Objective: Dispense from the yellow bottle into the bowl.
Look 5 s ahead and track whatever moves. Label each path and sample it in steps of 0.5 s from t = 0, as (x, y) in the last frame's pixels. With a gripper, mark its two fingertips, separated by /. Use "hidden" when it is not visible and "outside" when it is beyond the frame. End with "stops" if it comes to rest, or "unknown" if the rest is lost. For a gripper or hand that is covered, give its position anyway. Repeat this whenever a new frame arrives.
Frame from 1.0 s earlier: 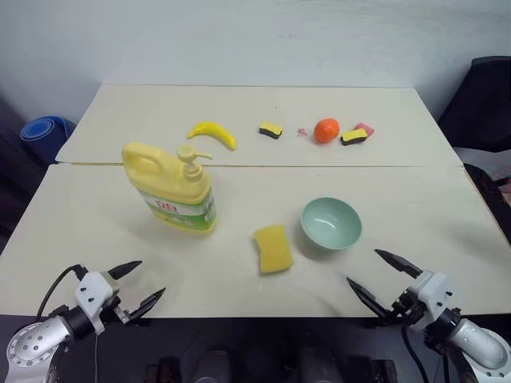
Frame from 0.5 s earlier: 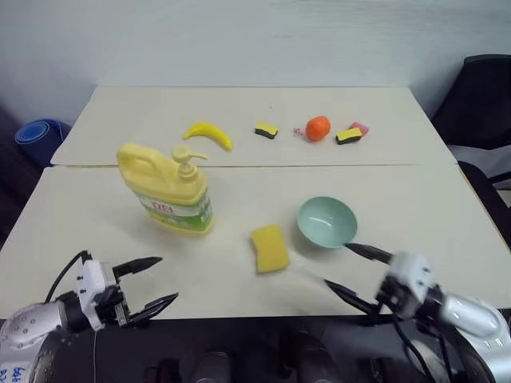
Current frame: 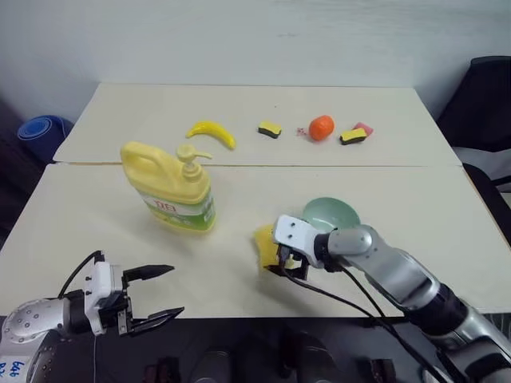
large yellow sponge: (272, 248) (270, 253) (260, 233) (426, 215) (429, 228) (431, 229) (431, 229) (431, 229) (422, 224) stops
green bowl: (329, 223) (329, 223) (329, 223) (329, 223) (329, 223) (329, 223) (323, 217) (259, 193) (235, 179) (226, 173) (225, 173)
left gripper: (175, 267)/(184, 307) (179, 259)/(192, 297) (176, 239)/(192, 274) (202, 232)/(214, 272) (189, 233)/(203, 270) (179, 234)/(194, 270) (165, 231)/(184, 263) (105, 133)/(114, 144) (186, 125)/(189, 128) (191, 130)/(193, 132) (190, 134)/(193, 136)
right gripper: (263, 267)/(278, 241) (262, 278)/(265, 252) (247, 247)/(257, 235) (406, 218)/(421, 209) (394, 232)/(416, 208) (322, 253)/(335, 226) (303, 239)/(310, 232) (254, 229)/(258, 218) (233, 215)/(236, 203) (224, 208)/(228, 195) (222, 208)/(226, 196)

